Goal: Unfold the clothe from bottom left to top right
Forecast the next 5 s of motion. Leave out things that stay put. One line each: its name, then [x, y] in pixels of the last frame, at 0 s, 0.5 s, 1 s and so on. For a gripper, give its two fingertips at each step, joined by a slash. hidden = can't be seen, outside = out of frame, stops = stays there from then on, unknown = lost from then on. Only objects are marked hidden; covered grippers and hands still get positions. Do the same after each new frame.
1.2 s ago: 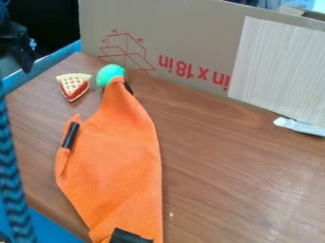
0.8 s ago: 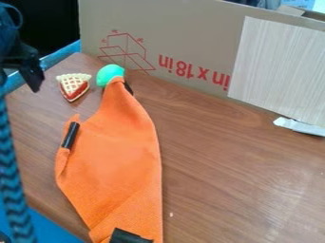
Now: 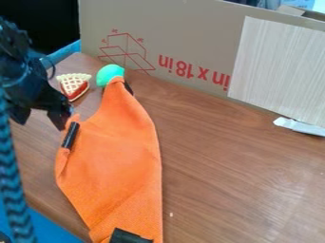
orange cloth with black tabs: [115, 165] [115, 166] [116, 166] [116, 166] [116, 166] [116, 166] [116, 166] [116, 167] [117, 169] [123, 164] [149, 164]
black robot gripper: [22, 124]/[61, 130] [29, 135]/[65, 141] [36, 132]/[61, 135] [41, 129]/[62, 130] [41, 130]/[73, 133] [47, 136]/[74, 139] [58, 141]/[69, 143] [75, 129]/[81, 130] [98, 109]/[103, 110] [163, 119]/[167, 119] [222, 119]/[226, 120]

